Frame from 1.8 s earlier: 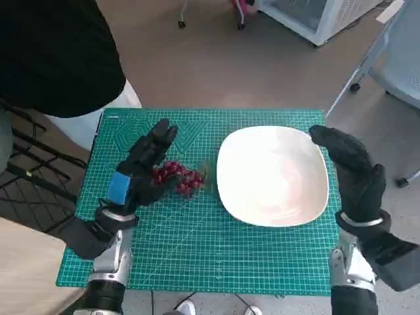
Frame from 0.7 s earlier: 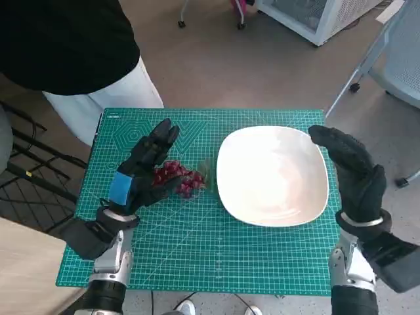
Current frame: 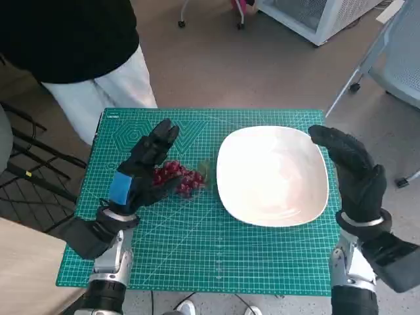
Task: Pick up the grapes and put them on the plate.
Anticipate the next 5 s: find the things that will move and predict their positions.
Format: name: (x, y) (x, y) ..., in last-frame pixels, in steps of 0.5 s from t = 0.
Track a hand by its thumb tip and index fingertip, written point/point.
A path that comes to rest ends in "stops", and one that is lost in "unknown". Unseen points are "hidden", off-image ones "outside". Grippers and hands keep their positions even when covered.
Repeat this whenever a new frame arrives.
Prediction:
bunch of red grapes: (180, 178) (180, 178) (180, 178) (180, 178) (180, 178) (180, 178) (180, 178) (180, 176) (181, 173) (184, 168) (184, 169)
left black-gloved robot hand: (181, 178)/(177, 127) (183, 177)/(175, 126) (177, 183)/(178, 128) (171, 188)/(181, 130) (171, 188)/(181, 135) (172, 186)/(182, 140) (174, 185)/(182, 146) (176, 183)/(184, 147) (176, 179)/(185, 151) (178, 174)/(188, 152) (179, 173)/(190, 155)

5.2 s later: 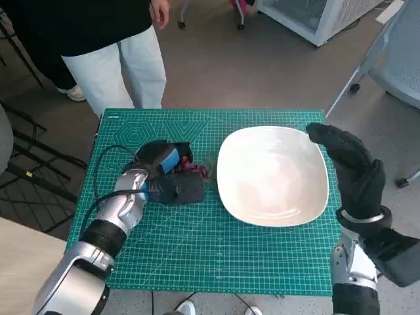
bunch of red grapes: (184, 169) (185, 170) (184, 173) (180, 154) (180, 142) (187, 144) (225, 150) (263, 157) (279, 159) (282, 161) (274, 175)
left black-gloved robot hand: (179, 173)/(191, 157) (180, 173)/(192, 157) (178, 175)/(191, 160) (174, 158)/(189, 140) (169, 149)/(188, 126) (176, 150)/(195, 126) (214, 154)/(235, 131) (252, 158)/(275, 136) (269, 161)/(294, 141) (272, 162)/(298, 144) (276, 164)/(305, 129)
right black-gloved robot hand: (378, 161)/(308, 127) (377, 160)/(308, 127) (377, 160)/(307, 127) (377, 160)/(308, 127) (377, 159)/(307, 125) (379, 161)/(308, 126) (388, 163)/(315, 125) (397, 166)/(322, 125) (404, 170)/(328, 126) (408, 173)/(333, 128) (403, 173)/(330, 129)

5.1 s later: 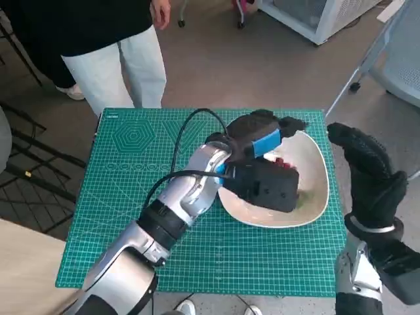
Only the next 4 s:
left black-gloved robot hand: (277, 164)/(306, 125) (276, 159)/(299, 100) (238, 147)/(247, 89) (192, 136)/(184, 84) (175, 154)/(167, 96) (170, 160)/(162, 106) (168, 159)/(160, 108) (169, 160)/(163, 110) (173, 165)/(169, 115)
right black-gloved robot hand: (402, 173)/(329, 129) (397, 171)/(325, 129) (396, 170)/(324, 128) (394, 168)/(322, 126) (392, 166)/(320, 125) (392, 167)/(320, 127) (392, 167)/(320, 126) (392, 165)/(319, 125) (390, 164)/(317, 125)
bare human hand: (159, 23)/(163, 29) (157, 24)/(160, 30) (155, 26)/(158, 32) (156, 27)/(159, 33) (149, 33)/(154, 37) (69, 23)/(85, 38) outside outside outside

